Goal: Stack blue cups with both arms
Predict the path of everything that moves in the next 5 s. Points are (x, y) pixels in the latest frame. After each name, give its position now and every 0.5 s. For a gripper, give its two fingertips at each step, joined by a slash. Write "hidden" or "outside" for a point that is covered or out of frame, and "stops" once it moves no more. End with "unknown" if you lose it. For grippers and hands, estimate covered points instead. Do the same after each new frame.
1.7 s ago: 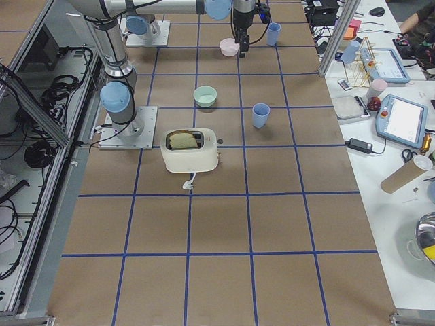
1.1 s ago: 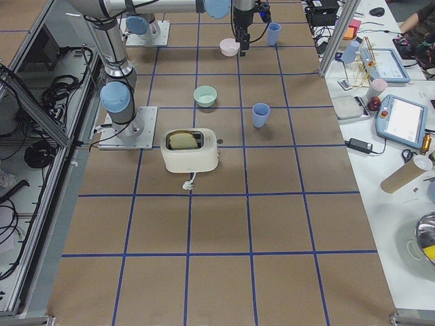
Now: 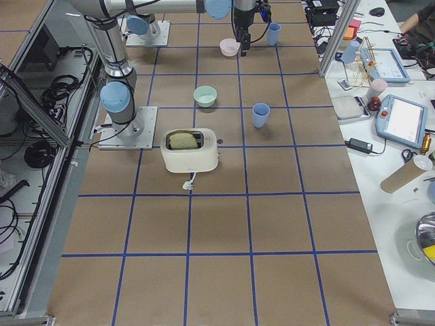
blue cup: (260, 115) (260, 115) (260, 115) (260, 115) (260, 115) (260, 115) (260, 115) (260, 115) (260, 115) (260, 115) (260, 106)
blue cup: (273, 34) (273, 34) (273, 34) (269, 39) (260, 50) (251, 60) (246, 63) (241, 65) stops
robot's left gripper: outside/(265, 4) (278, 16)/(280, 25) (275, 27)/(277, 35) (274, 33)/(274, 34) (272, 38)/(272, 38) (257, 58)/(257, 58) (241, 63)/(241, 64) (242, 57)/(242, 63) (250, 26)/(251, 35) outside/(252, 1) outside
robot's right gripper: (239, 42)/(243, 56) (239, 43)/(243, 56) (239, 45)/(243, 58) (240, 48)/(244, 61) (248, 58)/(251, 72) (260, 78)/(263, 93) (268, 96)/(271, 110) (266, 104)/(269, 119) (263, 107)/(266, 121) (263, 108)/(265, 122) (262, 113)/(263, 119)

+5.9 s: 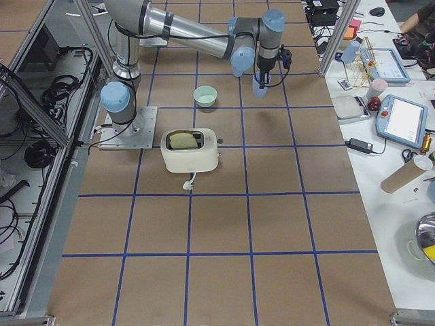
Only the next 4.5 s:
blue cup: (260, 86) (248, 60) (241, 49) (239, 49) (239, 53) (239, 58) stops
robot's right gripper: (261, 87)/(261, 88) (247, 56)/(247, 56) (239, 46)/(239, 46) (239, 48)/(239, 49) (240, 52)/(240, 52) (241, 52)/(241, 54) (244, 43)/(244, 53) (244, 42)/(246, 54) (241, 42)/(244, 54) (241, 45)/(243, 58)

